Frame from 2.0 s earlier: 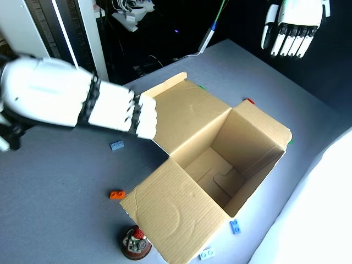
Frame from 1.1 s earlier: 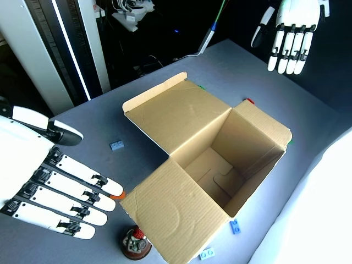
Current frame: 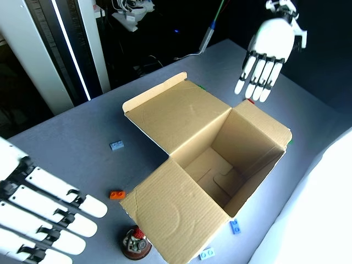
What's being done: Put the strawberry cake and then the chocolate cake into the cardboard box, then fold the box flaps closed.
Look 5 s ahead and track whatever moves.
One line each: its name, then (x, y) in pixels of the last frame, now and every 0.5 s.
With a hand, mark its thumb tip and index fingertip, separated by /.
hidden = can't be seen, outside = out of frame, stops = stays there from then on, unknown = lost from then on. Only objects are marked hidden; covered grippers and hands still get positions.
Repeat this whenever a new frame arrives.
strawberry cake: hidden hidden hidden hidden hidden hidden hidden hidden hidden (273, 100) (290, 94)
left robot hand: (33, 184)/(107, 211) (33, 185)/(108, 212) (33, 186)/(107, 213) (32, 185)/(106, 213) (33, 184)/(107, 212) (34, 184)/(108, 211) (33, 184)/(106, 211) (40, 177)/(111, 205) stops
right robot hand: (245, 69)/(237, 94) (241, 86)/(238, 111) (239, 99)/(241, 121) (242, 108)/(244, 129) (247, 118)/(247, 135) (249, 121)/(249, 134) (248, 121)/(248, 131) (247, 116)/(248, 126) (253, 106)/(258, 116) (264, 104)/(272, 111) (281, 99)/(289, 105)

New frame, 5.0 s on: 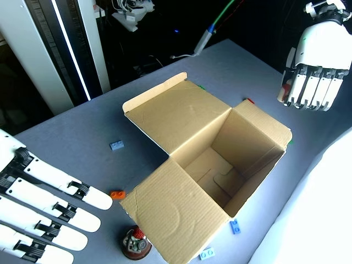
strawberry cake: (290, 94) (281, 98) (269, 106) hidden hidden (205, 185) (204, 184) (202, 183) stops
left robot hand: (42, 176)/(112, 205) (54, 175)/(112, 208) (56, 174)/(111, 210) (58, 175)/(111, 211) (68, 175)/(117, 216) (83, 188)/(125, 246) (98, 198)/(137, 259) (112, 208)/(150, 261) (127, 217)/(163, 262) (130, 220)/(164, 261) (131, 222)/(160, 260)
right robot hand: (281, 99)/(289, 105) (268, 99)/(271, 108) (257, 104)/(247, 118) (242, 117)/(227, 132) (228, 124)/(214, 144) (229, 112)/(227, 155) (234, 99)/(240, 147) (241, 86)/(252, 127) (249, 73)/(264, 107) (246, 72)/(261, 104) (241, 75)/(254, 105)

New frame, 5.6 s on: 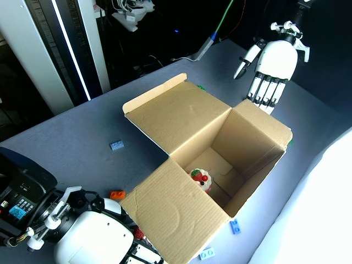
chocolate cake: (136, 243) (126, 237) (117, 232) (111, 234) (143, 211) hidden hidden hidden hidden hidden hidden
left robot hand: (132, 224)/(157, 259) (126, 221)/(147, 252) (119, 218)/(137, 245) (115, 218)/(134, 245) (146, 194)/(173, 221) (189, 159)/(212, 168) (219, 138)/(235, 132) (229, 132)/(241, 122) (216, 126)/(246, 126) (190, 124)/(263, 150) (156, 144)/(221, 206)
right robot hand: (235, 79)/(246, 106) (234, 79)/(246, 106) (234, 79)/(246, 106) (234, 79)/(246, 106) (233, 79)/(246, 106) (233, 79)/(246, 106) (234, 80)/(247, 106) (234, 82)/(248, 108) (234, 85)/(250, 110) (238, 86)/(255, 111) (243, 85)/(265, 112)

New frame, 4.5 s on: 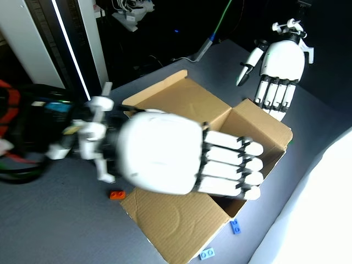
cardboard box: (206, 166) (206, 166) (207, 165) (205, 166) (204, 167) (203, 167) (205, 164) (210, 154) stops
left robot hand: (190, 124)/(263, 150) (156, 144)/(221, 206) (110, 174)/(148, 259) (89, 182)/(117, 256) (94, 188)/(117, 250) (113, 178)/(138, 238) (135, 160)/(166, 229) (157, 133)/(201, 183) (163, 128)/(208, 175) (145, 134)/(186, 189) (127, 139)/(163, 204)
right robot hand: (238, 86)/(255, 111) (243, 85)/(265, 112) (244, 80)/(269, 110) (233, 79)/(252, 113) (218, 86)/(229, 122) (211, 91)/(220, 128) (218, 91)/(228, 128) (239, 87)/(258, 123) (241, 86)/(255, 121) (222, 78)/(230, 110) (204, 70)/(205, 100)

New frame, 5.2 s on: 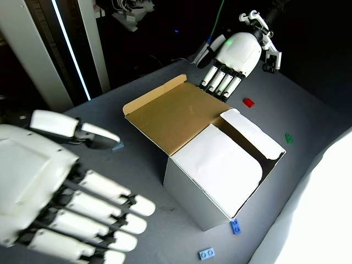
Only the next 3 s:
cardboard box: (210, 153) (207, 145) (227, 160) (225, 165) stops
left robot hand: (120, 141)/(155, 210) (107, 145)/(141, 215) (105, 146)/(139, 218) (106, 145)/(141, 215) (107, 144)/(142, 214) (106, 146)/(141, 216) (106, 147)/(140, 217)
right robot hand: (196, 67)/(195, 96) (199, 54)/(205, 79) (208, 52)/(212, 84) (219, 80)/(231, 115) (223, 92)/(238, 129) (235, 86)/(253, 122) (247, 80)/(268, 115)

